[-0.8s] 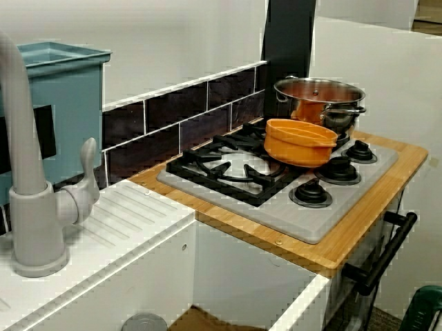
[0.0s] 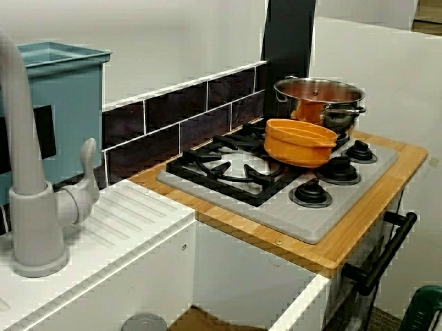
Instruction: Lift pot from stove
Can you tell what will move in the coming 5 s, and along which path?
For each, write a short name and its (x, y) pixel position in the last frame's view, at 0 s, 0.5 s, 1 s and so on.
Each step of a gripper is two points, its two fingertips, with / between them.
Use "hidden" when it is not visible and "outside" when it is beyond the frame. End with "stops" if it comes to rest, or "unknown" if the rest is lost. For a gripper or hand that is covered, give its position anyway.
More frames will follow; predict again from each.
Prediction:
robot gripper: outside outside (349, 83)/(368, 79) (320, 83)/(344, 79) (298, 81)/(323, 76) (296, 81)/(320, 76) (289, 85)/(312, 81) (274, 95)/(297, 92) (263, 105)/(287, 103) (253, 116)/(279, 114) (251, 123)/(277, 119)

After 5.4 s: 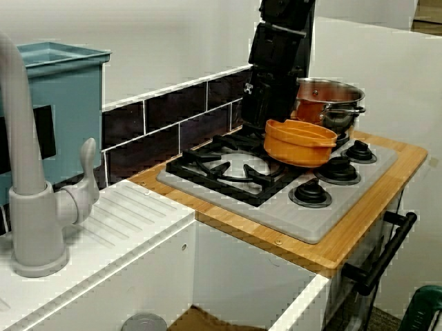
orange pot: (300, 143) (299, 143) (299, 143) (298, 143) (296, 142) (292, 132) (287, 116) (290, 97) (293, 79) (298, 63) (302, 54)
robot gripper: (251, 128)/(277, 121) (251, 136)/(278, 129) (251, 145)/(279, 136) (252, 152)/(279, 142) (260, 153)/(274, 146) (260, 144)/(269, 139) (256, 129)/(264, 124) (258, 111)/(267, 107) (261, 94)/(270, 89) (266, 78)/(275, 74) (269, 69)/(278, 66)

